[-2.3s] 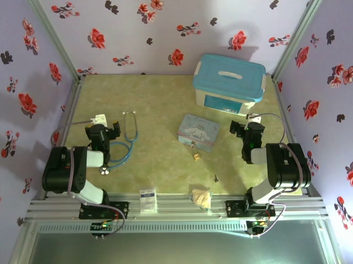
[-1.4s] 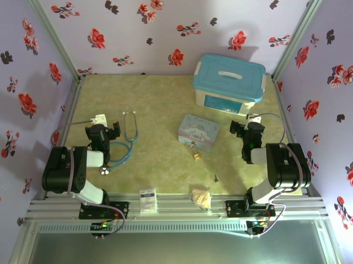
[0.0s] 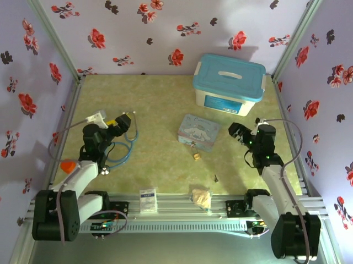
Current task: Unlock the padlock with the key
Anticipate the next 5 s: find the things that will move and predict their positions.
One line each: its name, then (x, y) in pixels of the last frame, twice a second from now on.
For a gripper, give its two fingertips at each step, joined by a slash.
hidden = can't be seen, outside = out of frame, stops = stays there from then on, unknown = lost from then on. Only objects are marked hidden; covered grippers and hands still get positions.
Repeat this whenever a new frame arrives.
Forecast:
small metal key: (216, 179) (216, 179) hidden hidden hidden hidden hidden hidden hidden (188, 160) (184, 154)
robot's left gripper: (115, 121)/(128, 115) (147, 131)/(162, 129) (165, 137)/(180, 139) (167, 140)/(182, 142) (168, 140)/(183, 142) (168, 140)/(184, 142) (169, 137)/(182, 139) (174, 142)/(181, 143) (184, 149)/(188, 149) (186, 155)/(188, 155) (187, 153)/(187, 153)
robot's right gripper: (233, 126)/(247, 134) (214, 153)/(228, 156) (215, 174)/(224, 175) (214, 178)/(219, 179) (215, 181)/(219, 181) (215, 178)/(215, 178) (207, 171)/(207, 171) (189, 163)/(189, 163) (187, 162)/(187, 162) (188, 161)/(188, 161) (185, 160)/(192, 156)

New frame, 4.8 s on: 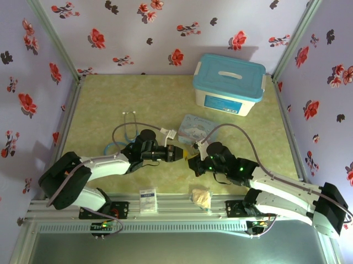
small metal key: (187, 159) (181, 148) (174, 138) (172, 133) (172, 132) (172, 132) (179, 132) (195, 133) (206, 140) (210, 150) (210, 154)
robot's left gripper: (188, 154)/(188, 154) (182, 144)/(182, 144) (171, 128)/(171, 128) (171, 127)/(171, 127) (171, 127)/(171, 127) (170, 127)/(170, 127) (169, 127)/(170, 128) (166, 122)/(176, 123) (181, 136)/(189, 136) (189, 153)/(196, 152) (194, 153)/(200, 153)
robot's right gripper: (188, 160)/(188, 160) (186, 152)/(197, 147) (178, 139)/(186, 134) (175, 134)/(178, 131) (173, 132)/(174, 131) (171, 134)/(172, 133) (172, 134)/(172, 134) (192, 134)/(192, 134) (208, 143)/(208, 143) (211, 152)/(211, 152) (211, 155)/(211, 155)

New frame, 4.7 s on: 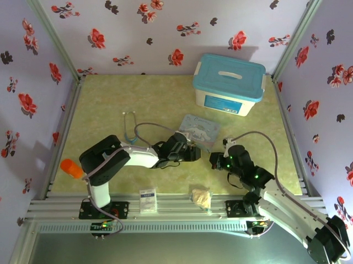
small metal key: (210, 152) (210, 156) (206, 158) (200, 157) (196, 151) (197, 157) (196, 161) (193, 160) (190, 160) stops
light blue cartoon tin box: (199, 133) (199, 133) (196, 134) (188, 137) (179, 136) stops
robot's left gripper: (193, 153)/(200, 153) (195, 153)/(199, 153) (196, 152)/(196, 152) (184, 154)/(185, 154) (181, 155)/(181, 155) (184, 152)/(185, 152) stops
robot's right gripper: (211, 155)/(211, 155) (211, 157)/(211, 157) (207, 161)/(207, 161) (201, 159)/(201, 159) (196, 151)/(196, 151) (201, 160)/(201, 160) (194, 161)/(194, 161) stops

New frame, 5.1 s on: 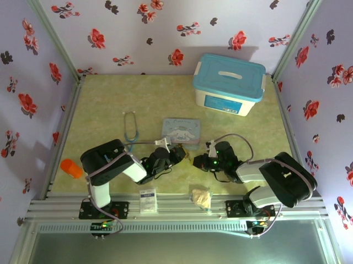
small metal key: (190, 160) (190, 158) (190, 157) (190, 156) (191, 152) (192, 150) (192, 151) (192, 154) (193, 156) stops
light blue cartoon tin box: (181, 134) (181, 134) (181, 134) (182, 133) (185, 132) (187, 130) (187, 130) (187, 131) stops
robot's left gripper: (185, 151)/(186, 150) (185, 151)/(186, 150) (185, 149)/(186, 148) (185, 148)/(186, 148) (187, 145)/(188, 144) (190, 144)/(191, 144) (187, 145)/(187, 144) (187, 145)/(187, 144) (189, 151)/(190, 150) stops
robot's right gripper: (192, 162)/(192, 162) (191, 160)/(191, 160) (192, 157)/(192, 157) (191, 157)/(191, 157) (193, 153)/(193, 153) (194, 150)/(194, 150) (190, 150)/(190, 150) (190, 149)/(191, 150) (197, 148)/(200, 150) (195, 161)/(200, 160) (193, 160)/(196, 159)

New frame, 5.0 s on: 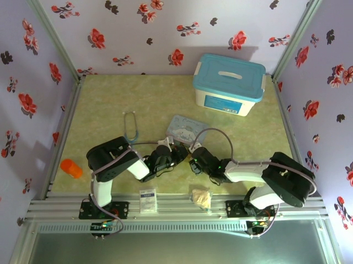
small metal key: (191, 157) (191, 157) (190, 158) (190, 158) hidden hidden (186, 160) (185, 160) (183, 162) hidden hidden
brass padlock: (189, 153) (188, 153) (187, 154) (186, 155) (185, 155) (185, 155) (184, 156) (183, 156) (182, 157) hidden hidden
robot's left gripper: (189, 151)/(189, 151) (188, 150)/(189, 150) (188, 151)/(189, 151) (187, 152)/(188, 152) (187, 152)/(188, 152) (187, 153)/(188, 152) (186, 154)/(187, 153) (185, 154)/(186, 154) (182, 154)/(183, 154) (179, 155)/(182, 155) (177, 158)/(180, 159)
robot's right gripper: (193, 160)/(196, 159) (193, 158)/(193, 158) (193, 160)/(193, 160) (191, 162)/(196, 159) (190, 159)/(191, 158) (189, 160)/(189, 159) (184, 164)/(189, 160) (191, 155)/(197, 153) (193, 151)/(200, 150) stops

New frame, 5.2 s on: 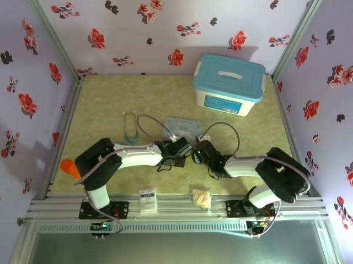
robot's left gripper: (177, 159)/(179, 159) (174, 162)/(179, 164) (175, 162)/(180, 164) (181, 159)/(186, 161) (166, 145)/(181, 148) (160, 148)/(178, 147) (159, 148)/(176, 145) (159, 148)/(176, 145) (157, 146)/(174, 143) (156, 130)/(174, 129) (159, 131)/(172, 131)
robot's right gripper: (195, 151)/(201, 150) (195, 151)/(201, 150) (196, 150)/(201, 149) (196, 150)/(201, 149) (193, 150)/(210, 149) (187, 155)/(203, 154) (182, 159)/(190, 159) (180, 159)/(184, 159) stops

